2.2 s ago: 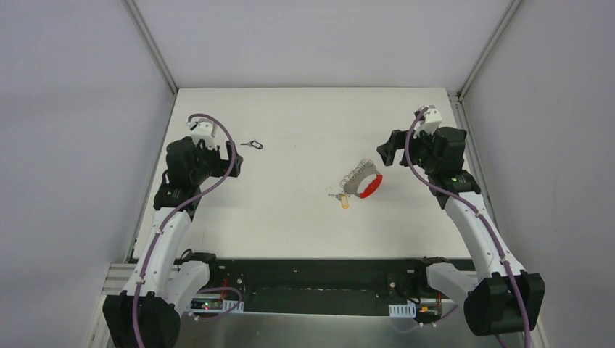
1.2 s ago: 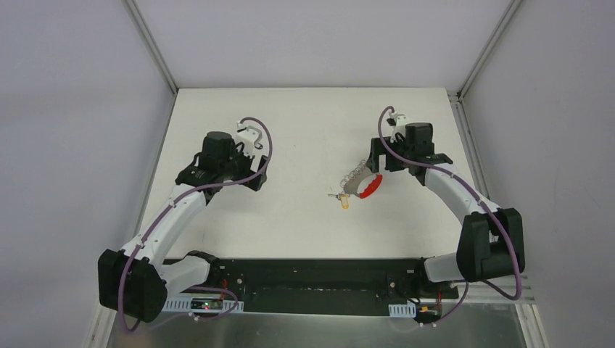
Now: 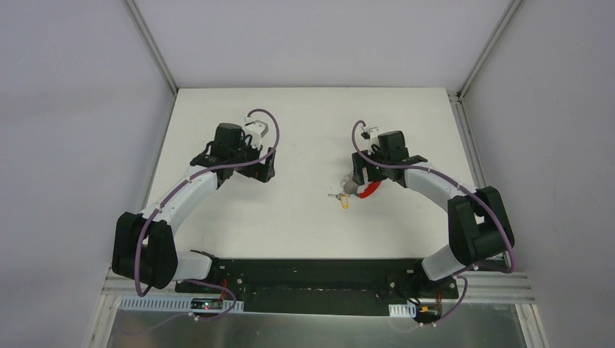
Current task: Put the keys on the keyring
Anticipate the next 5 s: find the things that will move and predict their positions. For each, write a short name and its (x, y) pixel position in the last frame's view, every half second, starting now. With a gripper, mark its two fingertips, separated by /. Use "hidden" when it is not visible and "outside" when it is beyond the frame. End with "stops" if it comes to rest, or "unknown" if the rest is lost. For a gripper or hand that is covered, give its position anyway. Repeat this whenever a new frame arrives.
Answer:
robot's right gripper: (353, 179)/(372, 173) (343, 178)/(352, 173) (342, 182)/(348, 178) (342, 185)/(345, 183) (341, 183)/(345, 180) (338, 184)/(343, 180) (338, 188)/(343, 183) stops

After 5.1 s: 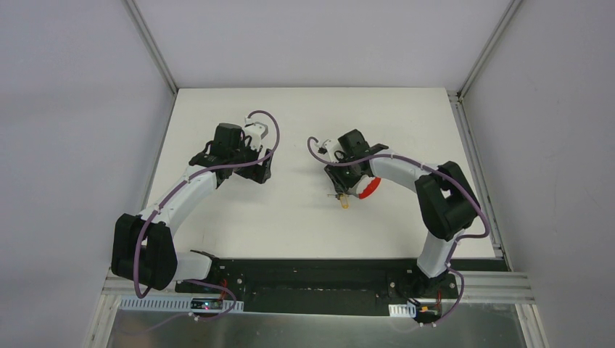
metal keyring holder with red handle: (361, 181) (361, 181) (361, 181) (359, 181) (353, 180) (347, 179) stops
key with yellow tag: (341, 200) (341, 200) (341, 200) (340, 200) (334, 196) (329, 195) stops
robot's left gripper: (250, 164)/(271, 174) (250, 164)/(270, 174) (250, 164)/(270, 174) (250, 164)/(270, 174) (254, 165)/(274, 175) (259, 167)/(277, 175) (254, 162)/(273, 169) (252, 161)/(271, 168) (245, 158)/(264, 163) stops
robot's right gripper: (336, 190)/(342, 185) (337, 190)/(342, 185) (339, 188)/(342, 185) (336, 187)/(339, 184) (332, 182)/(334, 179) (326, 182)/(329, 180) (322, 176)/(323, 176) (324, 178)/(327, 174) (322, 181)/(324, 176) stops

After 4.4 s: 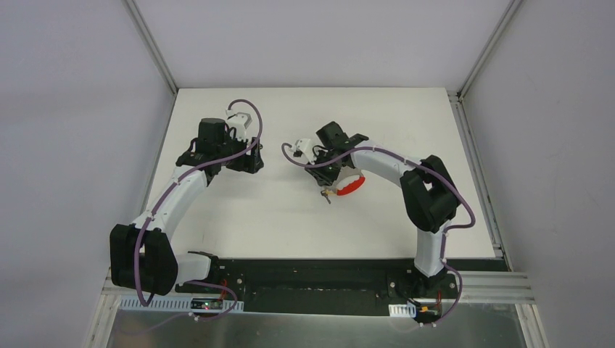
metal keyring holder with red handle: (344, 179) (344, 179) (344, 180) (345, 180) (344, 180) (339, 178) (327, 177) (319, 179) (323, 182) (315, 185) (311, 185)
key with yellow tag: (327, 195) (327, 195) (327, 195) (328, 195) (327, 194) (329, 189) (326, 182) (315, 183) (320, 187) (311, 187) (308, 188)
robot's left gripper: (244, 158)/(263, 163) (243, 158)/(262, 163) (242, 157)/(261, 162) (241, 158)/(261, 162) (241, 158)/(261, 162) (247, 157)/(265, 162) (280, 145)/(291, 157) (307, 153)/(311, 163) (313, 162)/(315, 167) (316, 166)/(318, 170) (318, 165)/(319, 167)
robot's right gripper: (320, 184)/(322, 179) (318, 184)/(321, 177) (319, 186)/(321, 180) (321, 184)/(322, 181) (321, 179)/(321, 179) (322, 176)/(322, 176) (321, 158)/(321, 158) (319, 160)/(319, 160) stops

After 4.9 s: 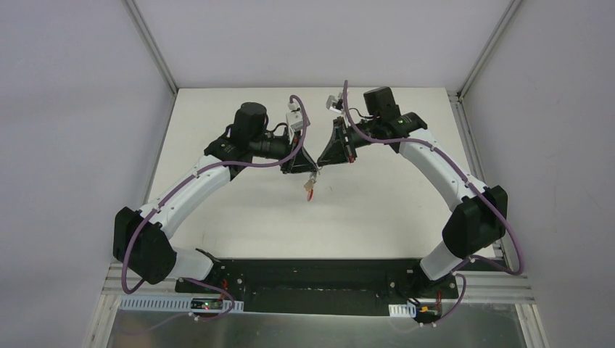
metal keyring holder with red handle: (311, 186) (309, 184) (307, 183) (316, 185) (312, 186) (313, 184) (313, 172) (316, 165) (316, 163) (315, 164) (314, 177)
key with yellow tag: (308, 188) (307, 189) (305, 189) (318, 190) (313, 190) (310, 187) (315, 179) (313, 170) (313, 167) (311, 166) (312, 182)
robot's left gripper: (318, 165)/(319, 168) (319, 166)/(319, 166) (313, 166)/(313, 167) (312, 168)/(312, 169) (317, 168)/(317, 168) (317, 165)/(317, 166) (308, 144)/(312, 147) (312, 142)/(314, 144) (316, 141)/(317, 141) (319, 141)/(319, 141) (316, 155)/(316, 155)
robot's right gripper: (318, 163)/(318, 163) (318, 163)/(318, 163) (320, 166)/(320, 164) (319, 168)/(320, 162) (317, 167)/(317, 164) (316, 165)/(316, 165) (315, 154)/(315, 154) (319, 145)/(319, 145) (318, 142)/(318, 142) (319, 141)/(319, 141) (322, 147)/(323, 145)

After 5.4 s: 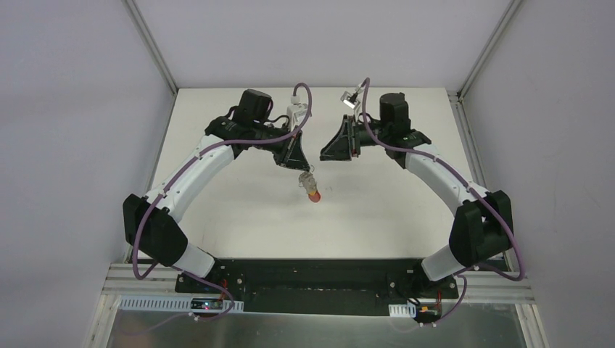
metal keyring holder with red handle: (309, 186) (312, 186) (313, 182) (313, 178) (313, 169) (312, 166) (312, 167) (312, 170) (306, 175) (289, 176) (273, 175)
key with yellow tag: (312, 193) (311, 190) (312, 188) (313, 184) (310, 174) (308, 169) (308, 169) (309, 173) (306, 178) (291, 180) (274, 179)
robot's left gripper: (311, 167)/(312, 167) (313, 165)/(314, 166) (314, 166)/(314, 166) (311, 152)/(313, 153) (311, 137)/(312, 138) (315, 142)/(316, 142) (317, 144)/(317, 144) (317, 145)/(318, 145) (304, 157)/(304, 157) (289, 158)/(290, 158) (274, 154)/(274, 154)
robot's right gripper: (320, 157)/(320, 154) (314, 171)/(314, 168) (313, 168)/(313, 168) (315, 156)/(315, 156) (318, 148)/(318, 148) (319, 143)/(319, 143) (319, 144)/(319, 144) (319, 145)/(319, 145) (321, 152)/(325, 148) (320, 154)/(326, 148) (316, 156)/(323, 150)

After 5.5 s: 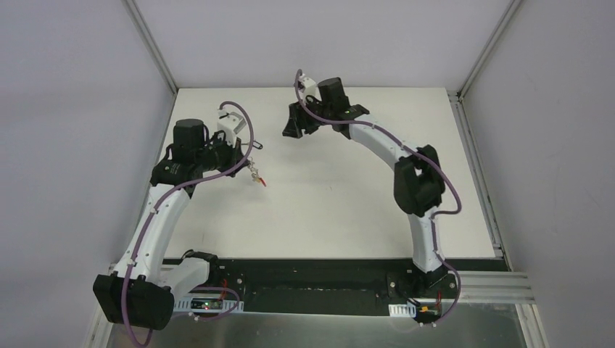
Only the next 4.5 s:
metal keyring holder with red handle: (256, 173) (258, 184) (254, 185) (253, 185) (252, 183) (252, 174) (258, 169) (249, 173) (247, 180) (249, 183)
key with yellow tag: (256, 178) (262, 185) (257, 190) (258, 189) (258, 187) (252, 178) (258, 173) (254, 178) (252, 184) (250, 187)
key with black tag: (253, 144) (253, 144) (253, 144) (254, 145) (257, 148) (278, 161) stops
robot's left gripper: (249, 160)/(250, 161) (247, 169)/(248, 169) (247, 170)/(248, 171) (248, 173)/(249, 173) (246, 167)/(246, 168) (245, 156)/(246, 157) (250, 154)/(250, 154) (243, 159)/(244, 160) (242, 166)/(243, 167) (242, 166)/(243, 167)
robot's right gripper: (284, 134)/(294, 128) (258, 147)/(267, 140) (247, 145)/(256, 140) (247, 146)/(256, 142) (257, 153)/(264, 150) (293, 171)/(302, 168) (303, 160)/(311, 153) (286, 169)/(292, 159) (281, 168)/(287, 157) (281, 165)/(285, 158)

